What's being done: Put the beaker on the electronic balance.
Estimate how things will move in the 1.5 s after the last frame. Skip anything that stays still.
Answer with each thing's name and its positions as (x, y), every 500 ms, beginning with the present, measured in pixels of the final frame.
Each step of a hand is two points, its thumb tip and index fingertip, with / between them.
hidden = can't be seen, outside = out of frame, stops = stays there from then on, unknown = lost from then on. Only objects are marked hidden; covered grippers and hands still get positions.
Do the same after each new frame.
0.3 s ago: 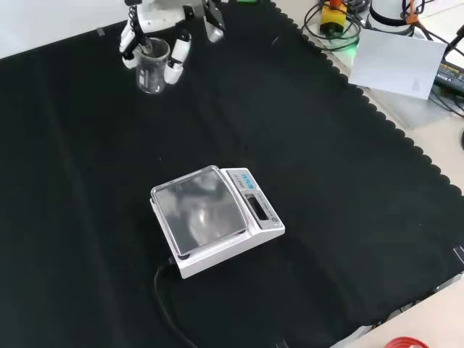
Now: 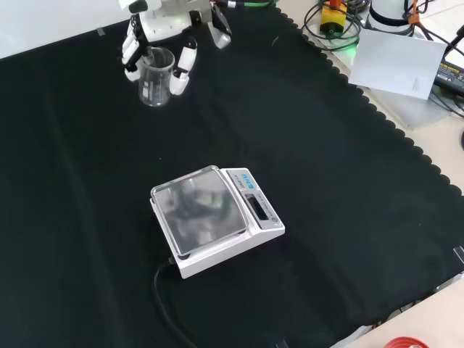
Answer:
clear glass beaker: (156, 76) (161, 114) (182, 146) (198, 172)
white robot hand: (175, 90)/(134, 78) (182, 125)/(138, 118) (203, 154)/(161, 154) (220, 178)/(178, 183)

